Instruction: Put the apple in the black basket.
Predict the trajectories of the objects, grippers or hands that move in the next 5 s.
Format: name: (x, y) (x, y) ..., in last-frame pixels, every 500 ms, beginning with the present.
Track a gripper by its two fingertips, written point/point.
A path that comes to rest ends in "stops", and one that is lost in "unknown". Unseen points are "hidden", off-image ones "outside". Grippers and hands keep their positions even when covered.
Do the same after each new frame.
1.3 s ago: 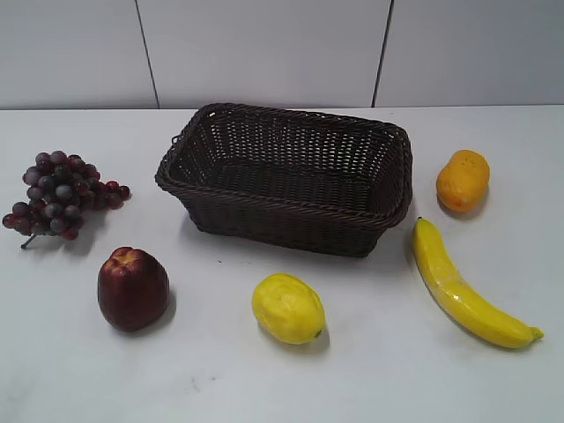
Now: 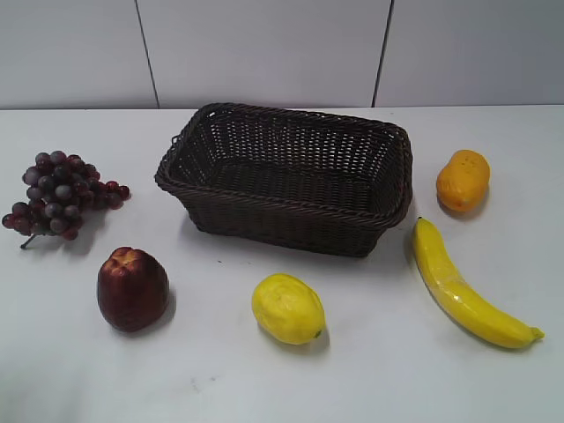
dark red apple: (133, 289) (133, 289) (132, 286) (163, 229) (217, 139) (260, 115) (276, 178) stops
black robot gripper: outside (94, 263)/(99, 245) (145, 286)/(136, 267) (181, 235)/(164, 217) (234, 142)/(218, 125) (275, 118)/(261, 102) (290, 163)/(280, 149) (292, 117)/(287, 102) outside outside outside

